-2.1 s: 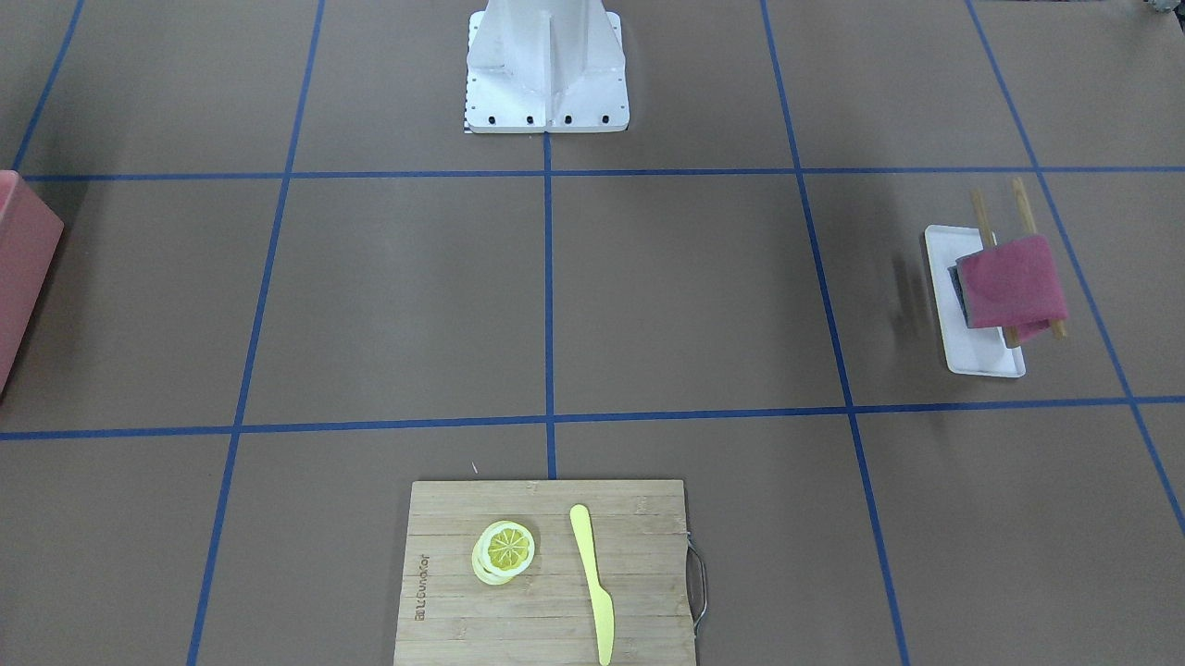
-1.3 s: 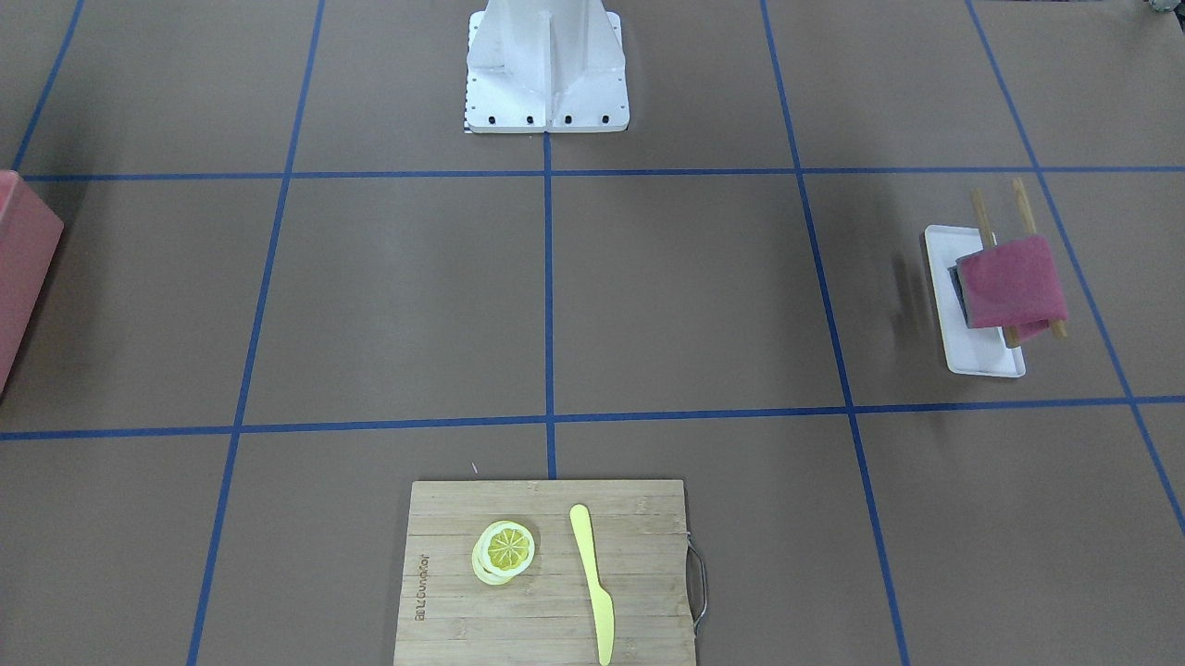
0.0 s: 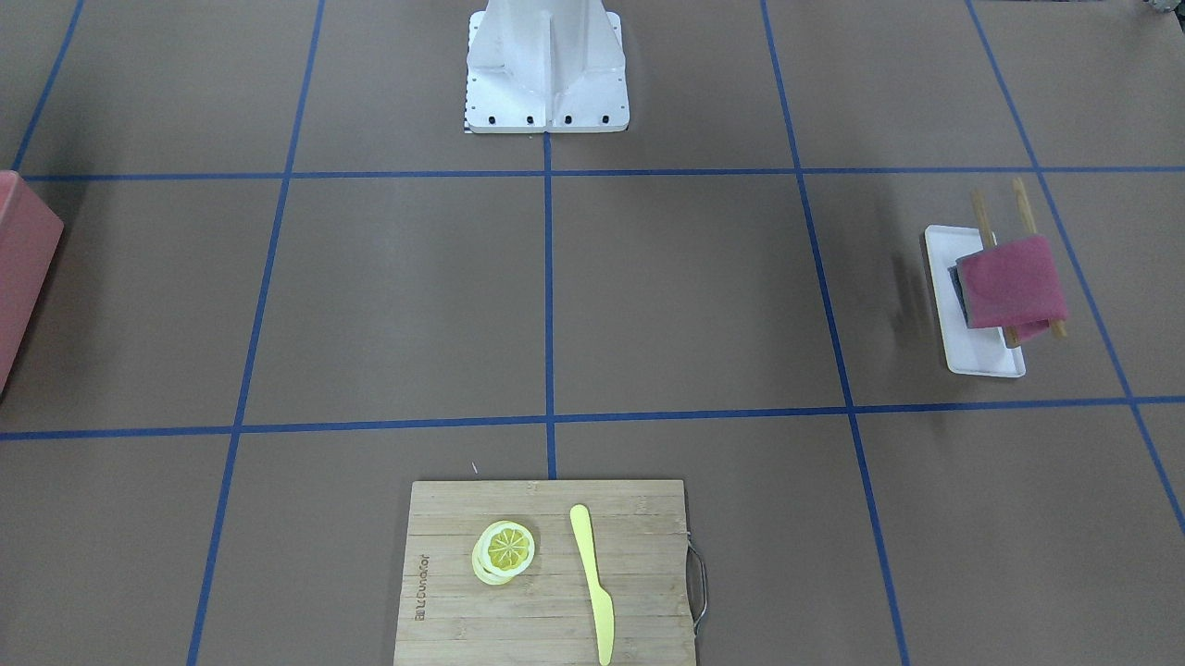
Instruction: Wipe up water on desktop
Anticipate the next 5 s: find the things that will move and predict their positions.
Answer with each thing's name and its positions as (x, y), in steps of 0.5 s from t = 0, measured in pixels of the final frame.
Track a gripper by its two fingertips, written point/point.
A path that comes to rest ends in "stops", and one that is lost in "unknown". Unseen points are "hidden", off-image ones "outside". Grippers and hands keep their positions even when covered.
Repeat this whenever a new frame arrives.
pink and grey cloth: (1011, 285) (1011, 285) (1012, 286) (1015, 288) (1028, 294) (1046, 302) (1058, 311) (998, 329) (833, 332) (693, 302) (559, 266)
robot's left gripper: outside (1141, 312)/(1074, 298) (1090, 307)/(1043, 295) (1067, 305)/(1052, 301) (1059, 302)/(1058, 302) (1054, 289)/(1053, 289) (1102, 310)/(1100, 310) (1048, 326)/(1047, 326) (874, 331)/(873, 331) (679, 300)/(677, 300) (573, 257)/(572, 257)
robot's right gripper: outside outside outside outside outside outside outside outside outside (126, 239)/(38, 287) (275, 248)/(200, 296)

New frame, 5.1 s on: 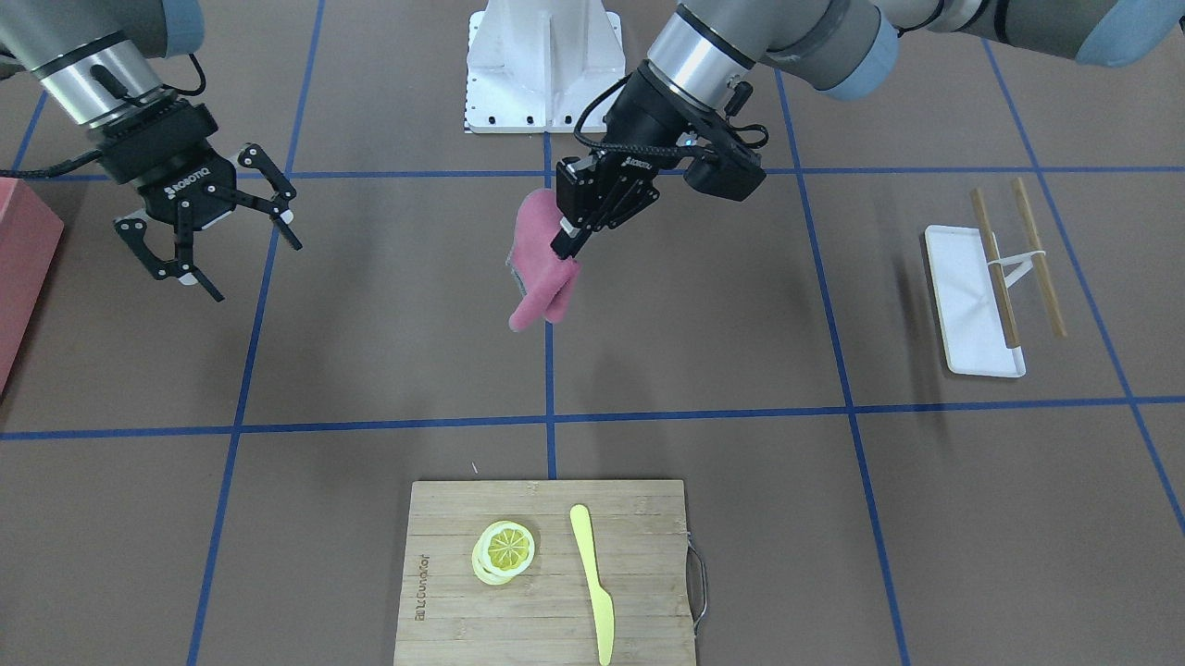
pink and grey cloth: (541, 261) (491, 236) (442, 213) (442, 224) (441, 234) (431, 234) (423, 232) (420, 235) (429, 253) (437, 271) (411, 293)
robot's left gripper: (562, 251)/(560, 251) (487, 214)/(485, 214) (448, 189)/(447, 189) (445, 186)/(443, 185) (452, 206)/(450, 205) (441, 208)/(439, 208) (436, 210)/(435, 209) (437, 209)/(436, 209) (477, 231)/(459, 227) (531, 242)/(471, 230) (652, 292)/(583, 280)
robot's right gripper: (293, 249)/(221, 296) (387, 233)/(323, 278) (432, 221)/(371, 264) (440, 215)/(380, 258) (449, 204)/(387, 249) (451, 206)/(392, 249) (443, 222)/(408, 248) (422, 239)/(421, 240) (421, 235)/(420, 236) (421, 228)/(420, 229) (387, 246)/(385, 247)

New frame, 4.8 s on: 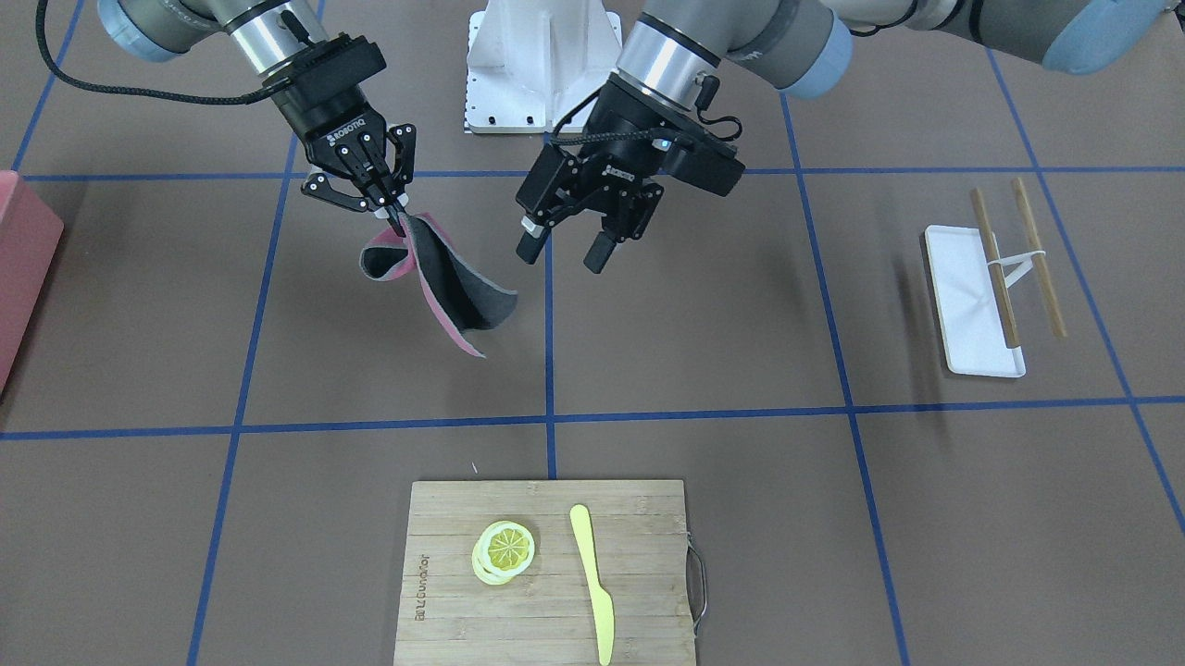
pink and grey cloth: (442, 281) (368, 310) (302, 330) (256, 330) (217, 330) (287, 309) (391, 291) (434, 280) (402, 274) (367, 267) (321, 255)
robot's left gripper: (590, 268)/(528, 257) (740, 295)/(660, 286) (961, 290)/(863, 285) outside/(1177, 301) outside outside outside outside outside outside outside
robot's right gripper: (408, 233)/(407, 234) (345, 266)/(344, 267) (264, 290)/(262, 291) (217, 301)/(214, 302) (167, 277)/(165, 278) (285, 244)/(283, 244) (450, 229)/(448, 229) (512, 232)/(510, 232) (414, 217)/(413, 217) (294, 195)/(292, 195) (227, 199)/(225, 199)

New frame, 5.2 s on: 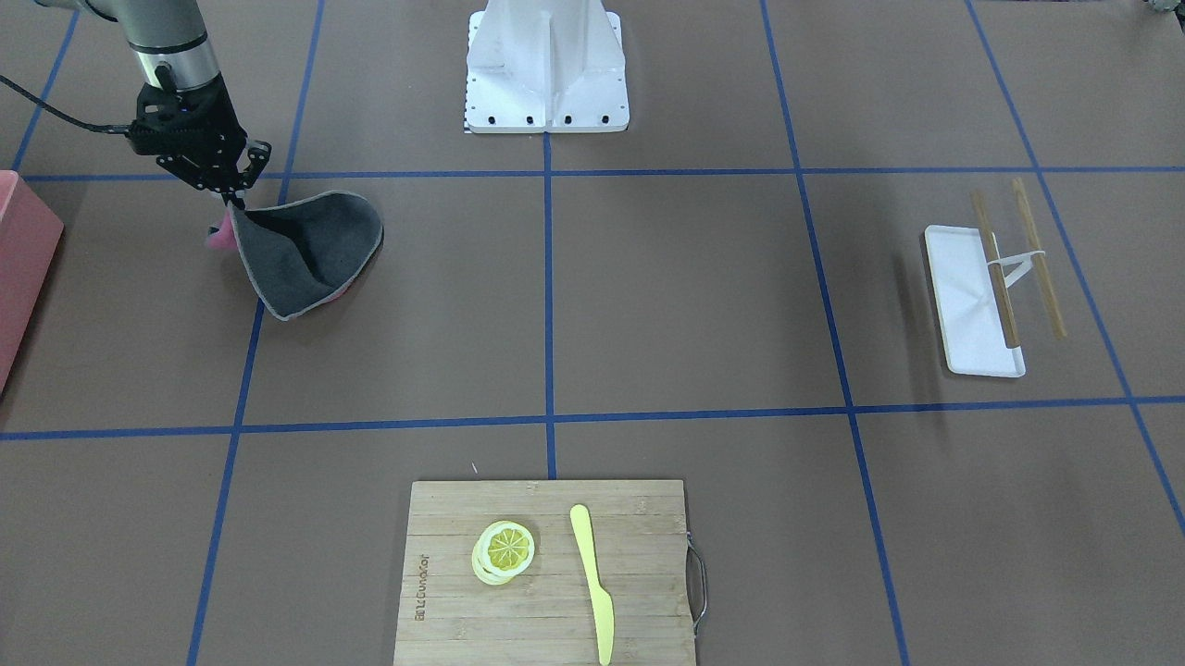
pink and grey cloth: (302, 250) (396, 263) (491, 276) (458, 278) (381, 276) (305, 274) hidden hidden hidden hidden hidden
robot's right gripper: (243, 214)/(241, 214) (400, 264)/(399, 264) (520, 267)/(519, 267) (472, 261)/(471, 261) (313, 237)/(311, 237) (202, 224)/(200, 224) (187, 224)/(186, 224) outside outside outside outside

